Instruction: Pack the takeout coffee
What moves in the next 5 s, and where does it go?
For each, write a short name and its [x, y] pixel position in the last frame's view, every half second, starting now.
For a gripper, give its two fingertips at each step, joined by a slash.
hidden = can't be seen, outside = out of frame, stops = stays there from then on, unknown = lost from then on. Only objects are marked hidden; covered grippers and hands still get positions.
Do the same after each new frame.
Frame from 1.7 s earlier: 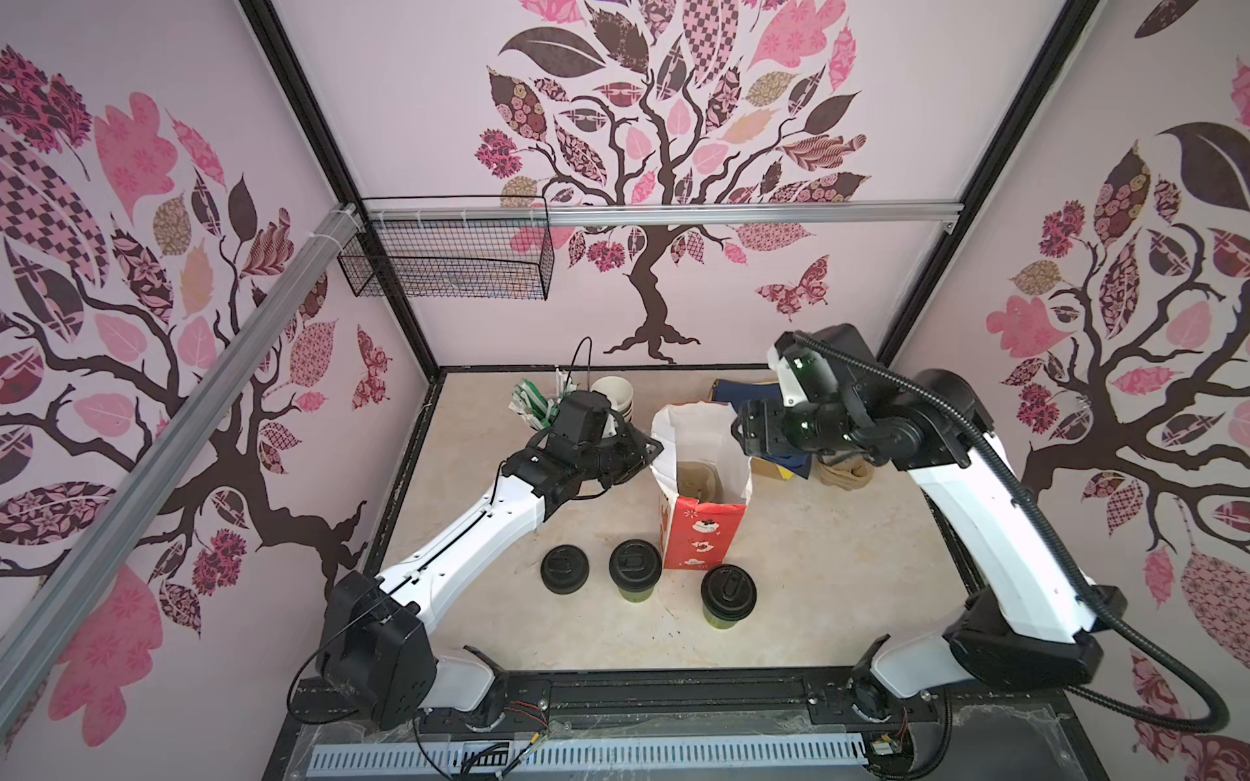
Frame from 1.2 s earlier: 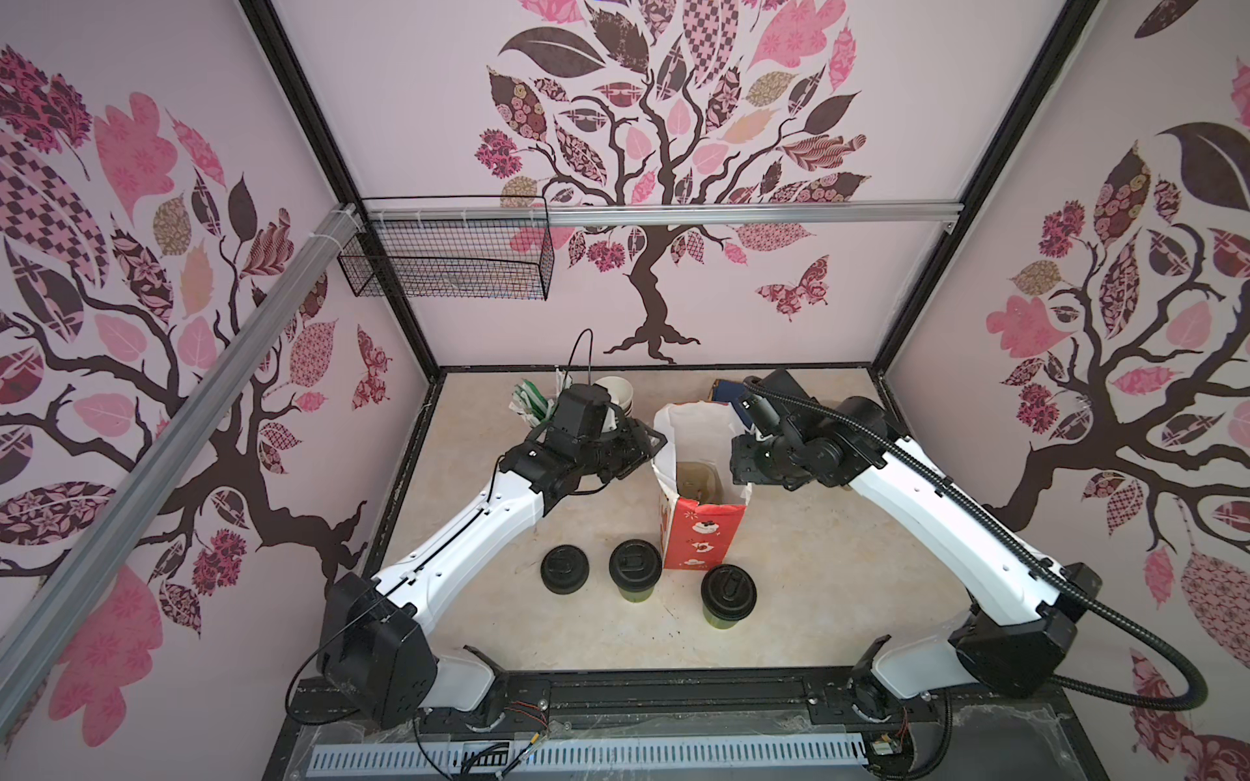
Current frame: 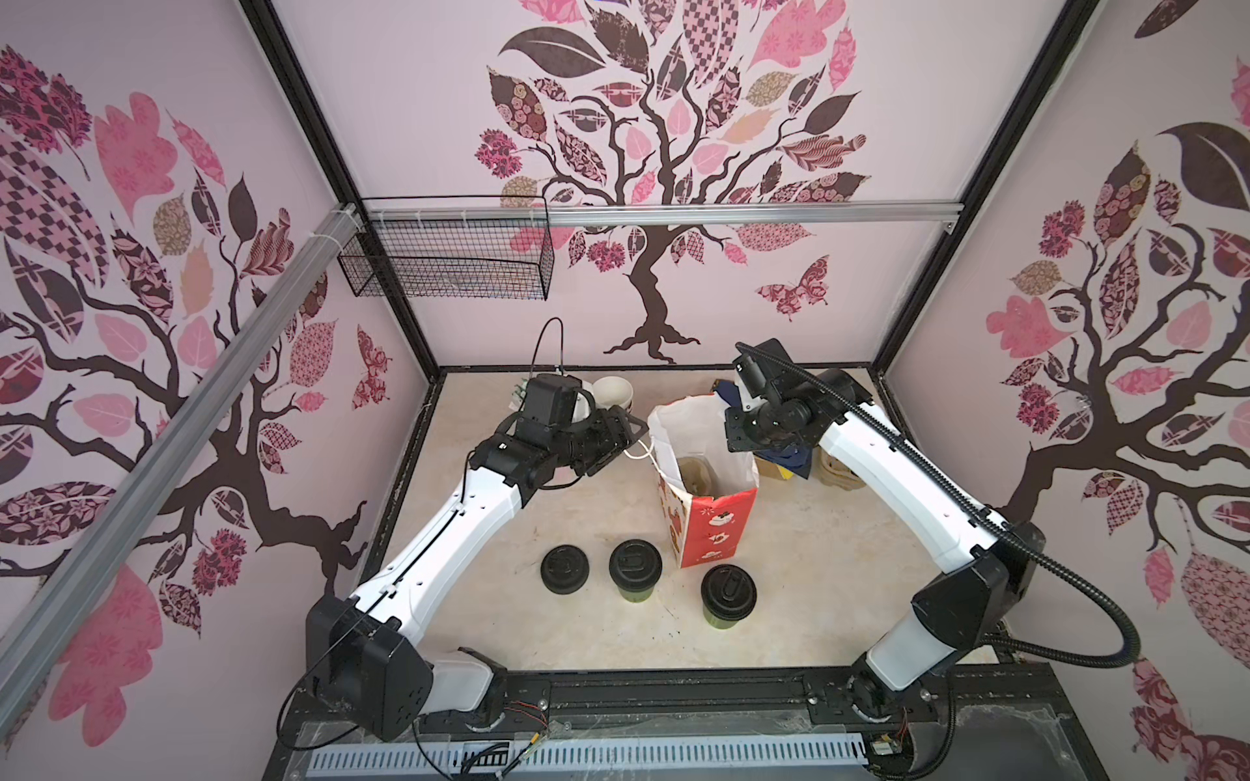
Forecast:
left gripper: [646, 424]/[643, 435] [653, 427]/[649, 439] [653, 421]/[649, 433] [651, 420]/[647, 432] [645, 423]/[641, 436] [639, 427]/[633, 441] [636, 428]/[630, 442] [633, 428]/[627, 443] stops
right gripper: [730, 439]/[738, 449] [739, 434]/[746, 443] [734, 419]/[742, 435] [764, 441]/[771, 462] [771, 498]/[775, 517] [764, 546]/[766, 565] [753, 556]/[756, 576] [746, 564]/[749, 586] [750, 579]/[754, 605] [723, 587]/[731, 622] [712, 580]/[721, 619]

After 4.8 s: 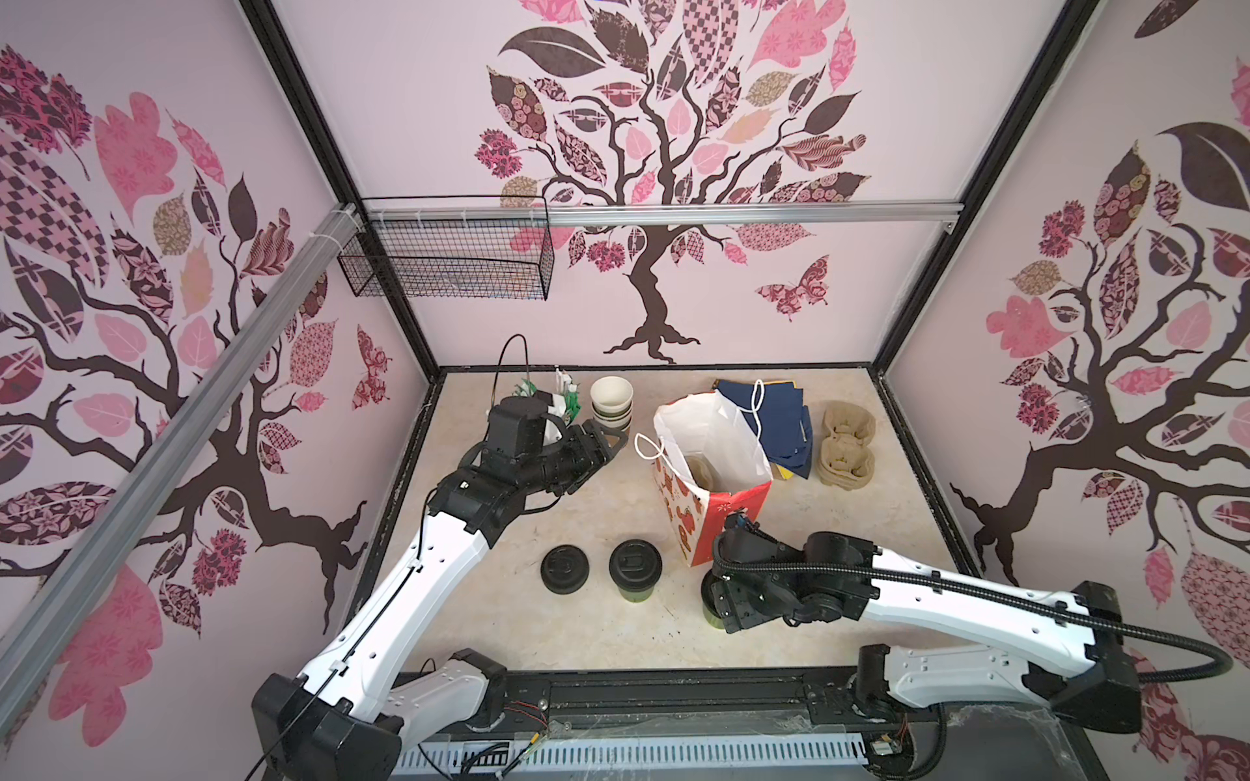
green coffee cup with black lid: [728, 596] [728, 596] [728, 596] [728, 596] [729, 596] [733, 598] [746, 588] [755, 576] [742, 547] [732, 491] [728, 443]
left gripper: [627, 435]/[621, 449] [627, 435]/[621, 449] [627, 435]/[621, 449] [627, 435]/[621, 449] [625, 435]/[619, 449] [627, 438]/[620, 452] [640, 445]/[633, 461] [662, 445]/[654, 461] [662, 445]/[656, 459] stops
right gripper: [715, 582]/[725, 619] [709, 578]/[719, 618] [705, 576]/[717, 617] [703, 576]/[717, 615] [704, 578]/[717, 615] [710, 577]/[723, 615] [731, 562]/[744, 607] [748, 549]/[763, 598] [742, 524]/[760, 574] [743, 469]/[757, 520] [732, 420]/[742, 467]

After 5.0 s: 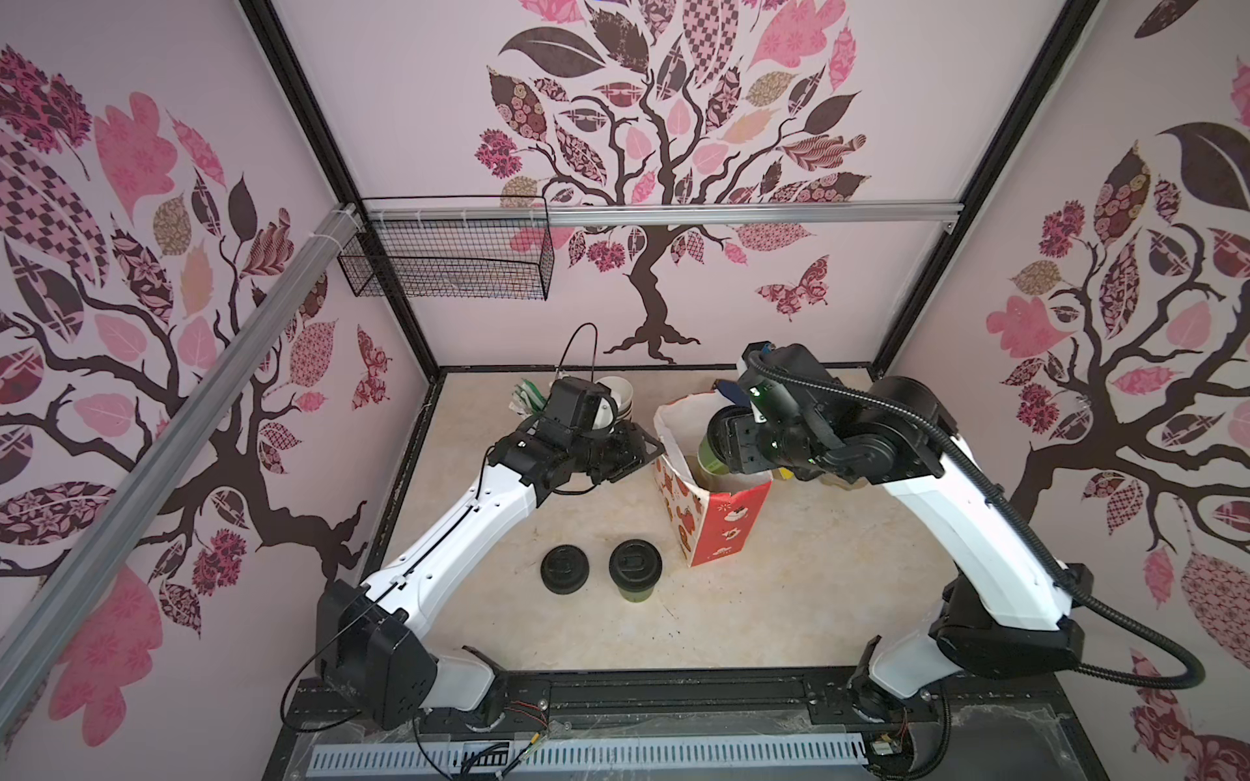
green coffee cup with black lid: [728, 443] [721, 453] [714, 462] [713, 470] [713, 474] hidden hidden hidden hidden hidden hidden
right gripper: [732, 420]/[742, 467] [713, 429]/[726, 471] [700, 441]/[716, 480] [697, 448]/[715, 485] [697, 454]/[715, 491] [697, 460]/[715, 497] [697, 464]/[715, 501] [697, 465]/[715, 502] [697, 458]/[715, 496] [697, 466]/[715, 503] [697, 472]/[715, 509]

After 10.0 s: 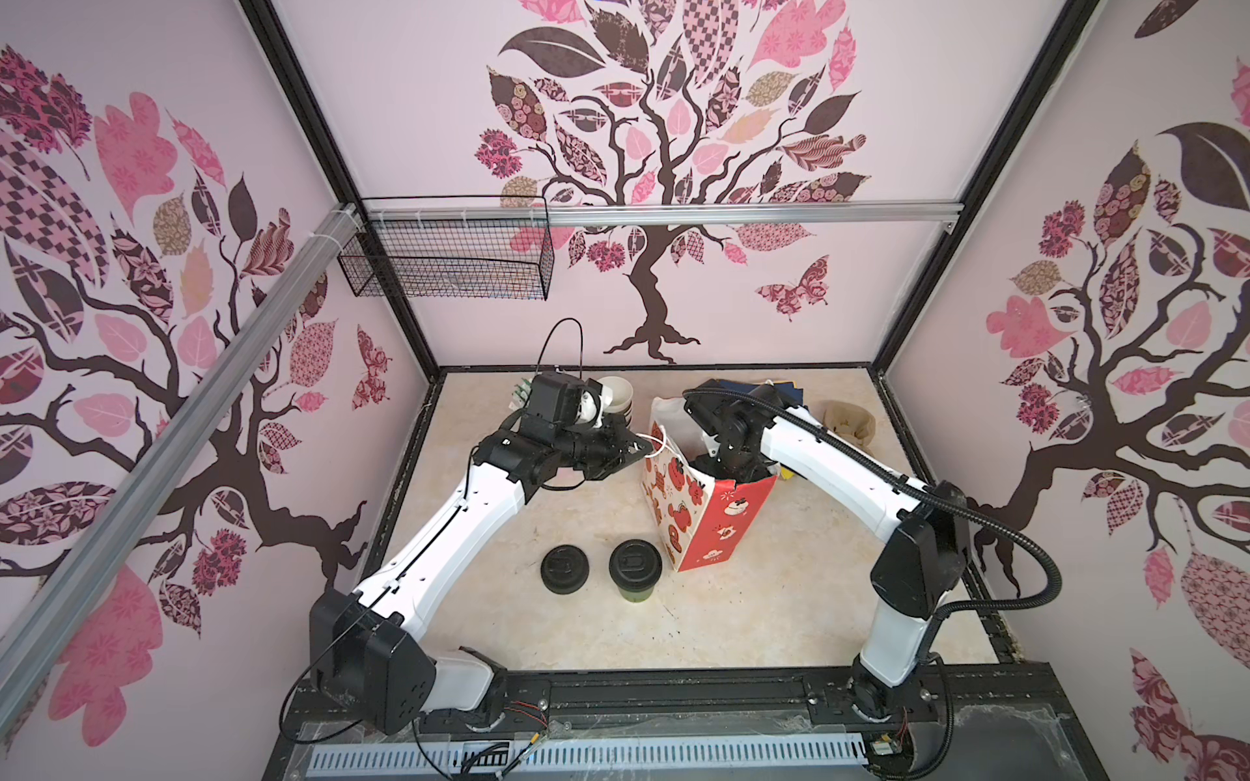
left gripper: [654, 445]/[652, 451] [647, 456]/[646, 462] [644, 463]/[642, 469] [651, 453]/[645, 466] [671, 446]/[660, 467] [675, 456]/[668, 468] [673, 463]/[669, 469] [672, 467]/[668, 473] [673, 467]/[669, 473] [672, 459]/[667, 469] [669, 448]/[661, 462]
right gripper: [697, 469]/[723, 508] [697, 469]/[723, 508] [700, 471]/[725, 510] [703, 473]/[728, 513] [702, 474]/[727, 514] [696, 471]/[721, 510] [694, 467]/[714, 504] [692, 456]/[704, 489] [696, 433]/[708, 462] [719, 441]/[731, 464] [748, 472]/[758, 489]

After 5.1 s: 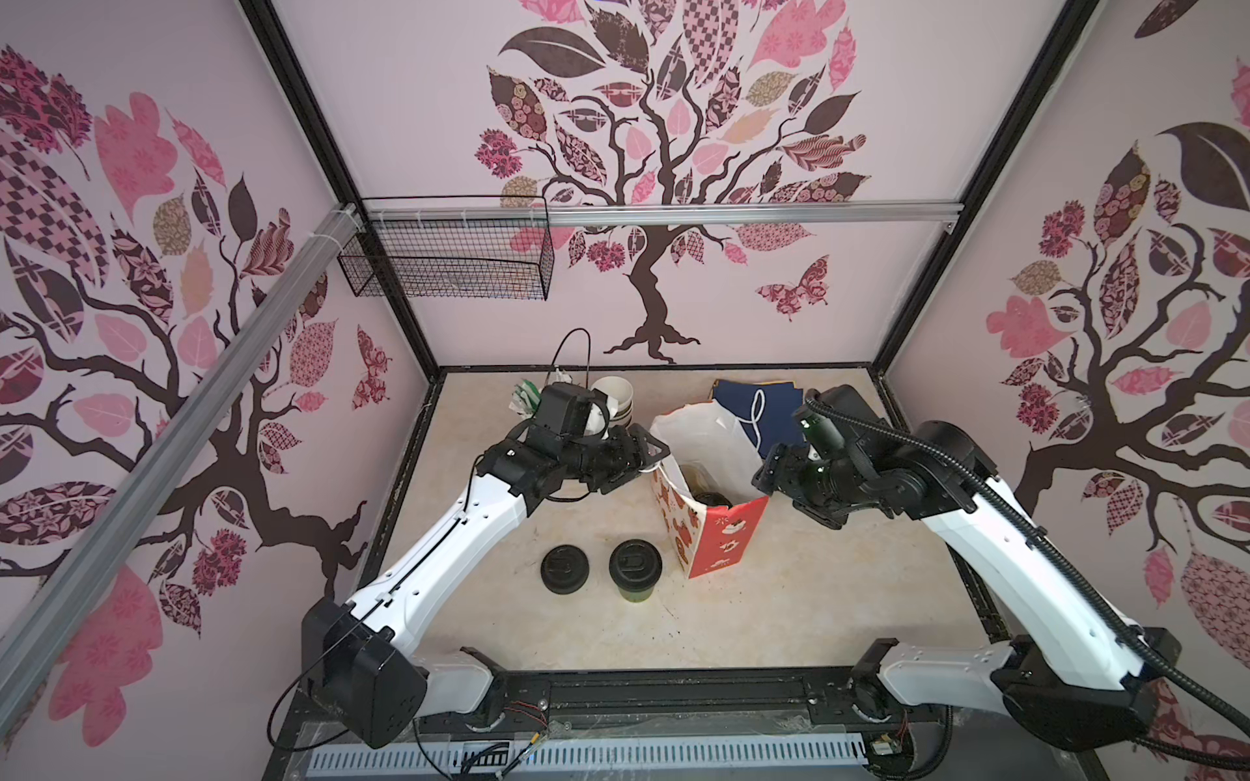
green coffee cup with black lid: [709, 514] [709, 514] [709, 514] [710, 513] [713, 512] [726, 507] [741, 512] stops
left gripper: [668, 445]/[660, 461] [661, 445]/[654, 461] [651, 443]/[644, 457] [642, 442]/[636, 456] [637, 443]/[629, 457] [641, 430]/[633, 449] [664, 439]/[656, 462] [686, 435]/[678, 458] stops
right gripper: [754, 478]/[764, 494] [740, 491]/[748, 502] [742, 495]/[748, 504] [745, 495]/[751, 503] [746, 492]/[752, 500] [766, 480]/[772, 488] [783, 471]/[789, 478] [784, 470]/[790, 478] [787, 468]/[795, 478] stops

